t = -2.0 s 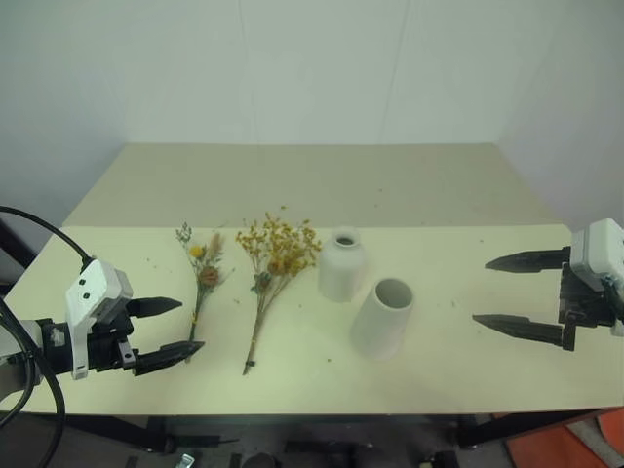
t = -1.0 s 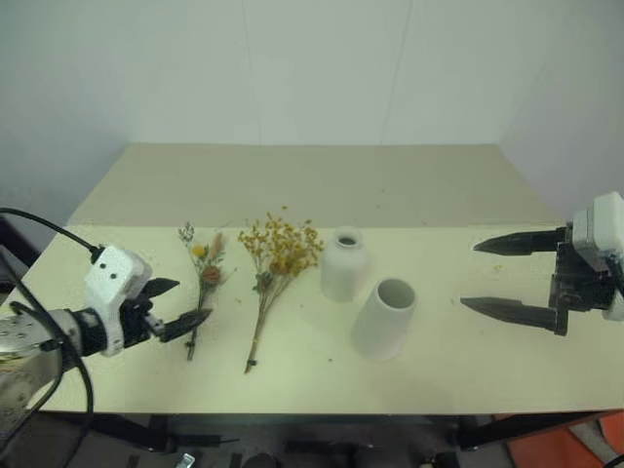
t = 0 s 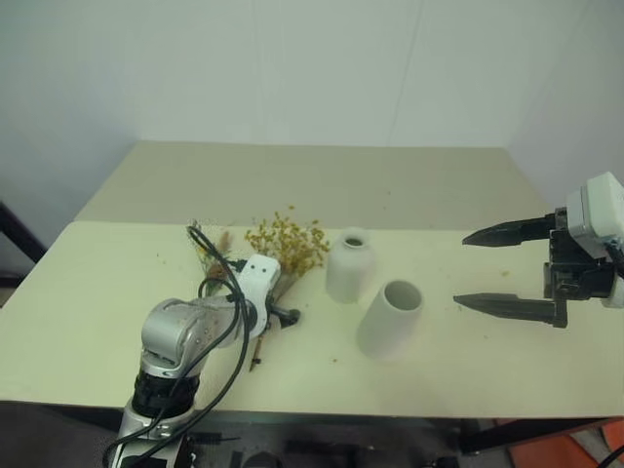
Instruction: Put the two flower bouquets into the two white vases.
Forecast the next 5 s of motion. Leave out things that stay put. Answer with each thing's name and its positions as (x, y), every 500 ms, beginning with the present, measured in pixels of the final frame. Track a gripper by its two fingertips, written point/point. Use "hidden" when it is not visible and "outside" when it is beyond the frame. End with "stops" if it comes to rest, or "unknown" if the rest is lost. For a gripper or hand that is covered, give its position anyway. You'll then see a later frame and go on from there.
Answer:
large yellow flower bouquet: (276, 276) (283, 273) (263, 226) (223, 76) (328, 63) (392, 72) (416, 97) (439, 122) (434, 171) (425, 227) (403, 254)
left gripper: (263, 304)/(299, 313) (273, 301)/(283, 303) (254, 255)/(262, 258) (239, 128)/(247, 130) (349, 112)/(355, 114) (411, 126)/(416, 128) (426, 168)/(430, 171) (440, 210)/(444, 214) (436, 232)/(441, 254) (430, 256)/(437, 300) (383, 253)/(396, 301)
right gripper: (462, 242)/(453, 298) (463, 243)/(453, 300) (470, 246)/(456, 300) (483, 261)/(459, 309) (499, 291)/(468, 335) (505, 303)/(470, 345) (505, 305)/(469, 349) (505, 306)/(469, 352) (503, 303)/(467, 348) (503, 298)/(467, 343) (495, 301)/(464, 348)

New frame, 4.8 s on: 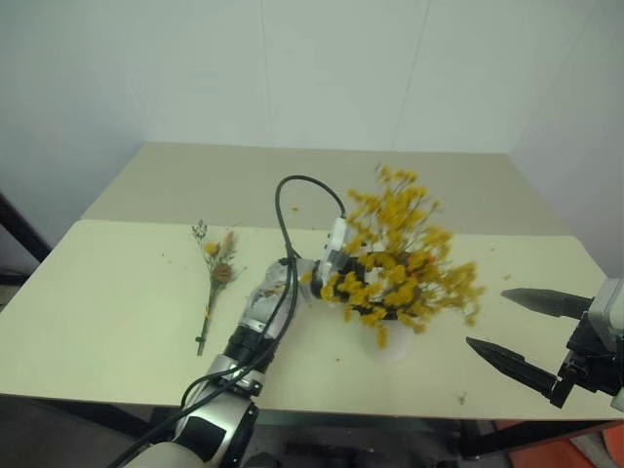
large yellow flower bouquet: (402, 255) (405, 252) (408, 248) (412, 246) (414, 246) (414, 246) (415, 246) (421, 248) stops
small bouquet with pine cone: (215, 279) (215, 279) (215, 279) (215, 279) (215, 279) (215, 279) (220, 268) (229, 189) (260, 114) (301, 95) (350, 97)
left gripper: (408, 256)/(419, 308) (346, 249)/(361, 291) (285, 241)/(302, 275) (223, 259)/(248, 280) (196, 277)/(228, 288) (205, 281)/(234, 289) (218, 275)/(227, 277) (232, 206)/(240, 208) (268, 141)/(274, 143) (310, 126)/(316, 128) (357, 130)/(362, 132)
right gripper: (500, 293)/(465, 338) (487, 312)/(462, 364) (474, 331)/(458, 389) (453, 342)/(445, 405) (442, 334)/(437, 395) (450, 337)/(446, 399) (455, 340)/(450, 404) (460, 334)/(451, 394) (469, 321)/(451, 374) (479, 321)/(455, 371) (491, 325)/(462, 373)

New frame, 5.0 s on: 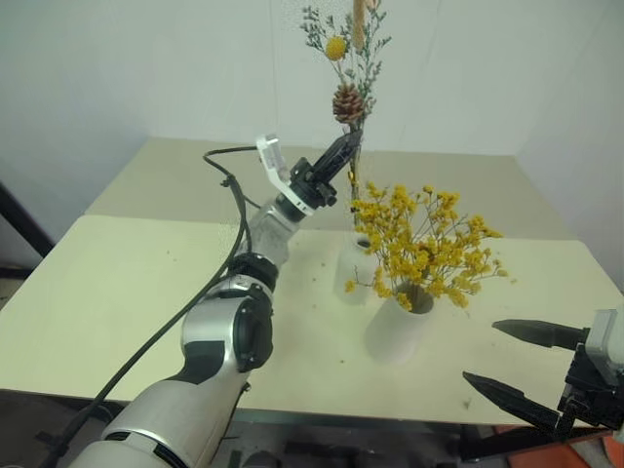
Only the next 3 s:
small bouquet with pine cone: (350, 97) (377, 123) (391, 149) (385, 177) (367, 205) (353, 207) (354, 207)
left gripper: (357, 130)/(362, 132) (378, 159)/(383, 162) (388, 184)/(392, 189) (382, 197)/(390, 214) (360, 208)/(376, 238) (270, 229)/(283, 265) (218, 242)/(230, 288)
right gripper: (491, 325)/(462, 373) (501, 332)/(469, 382) (506, 333)/(472, 385) (506, 331)/(473, 382) (500, 326)/(468, 375) (505, 318)/(476, 366) (539, 296)/(510, 338)

